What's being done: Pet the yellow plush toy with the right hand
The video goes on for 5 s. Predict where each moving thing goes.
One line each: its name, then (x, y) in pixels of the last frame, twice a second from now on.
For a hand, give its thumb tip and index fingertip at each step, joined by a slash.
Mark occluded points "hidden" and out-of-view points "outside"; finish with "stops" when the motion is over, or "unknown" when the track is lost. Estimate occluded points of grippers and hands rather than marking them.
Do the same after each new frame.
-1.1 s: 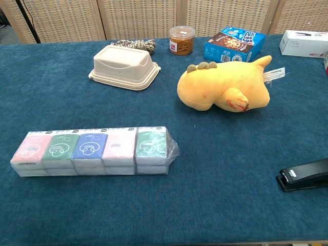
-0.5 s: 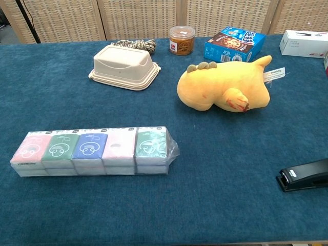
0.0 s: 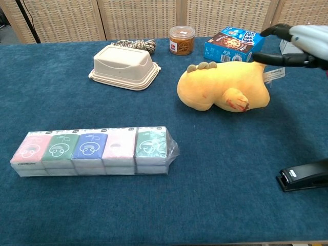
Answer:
yellow plush toy: (224, 85) (224, 85) (224, 85) (223, 84) (226, 86) (227, 87) (223, 85) (221, 82) (226, 83) (231, 84) (227, 84)
five-fingered robot hand: (253, 56)/(261, 34) (189, 68)/(204, 48) (150, 71)/(169, 52) (140, 77)/(159, 54) (162, 74)/(179, 56) (193, 61)/(207, 52) (177, 65)/(190, 55) (152, 75)/(168, 58) (176, 71)/(192, 56) (199, 59)/(212, 54) (168, 63)/(181, 52)

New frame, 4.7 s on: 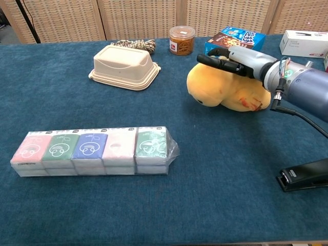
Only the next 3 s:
yellow plush toy: (230, 85) (224, 84) (224, 85) (227, 85) (233, 84) (225, 83) (223, 84)
five-fingered robot hand: (198, 58)/(208, 54) (148, 66)/(163, 51) (141, 74)/(157, 56) (170, 72)/(183, 59) (199, 58)/(212, 51) (190, 52)/(202, 43) (211, 43)/(219, 23)

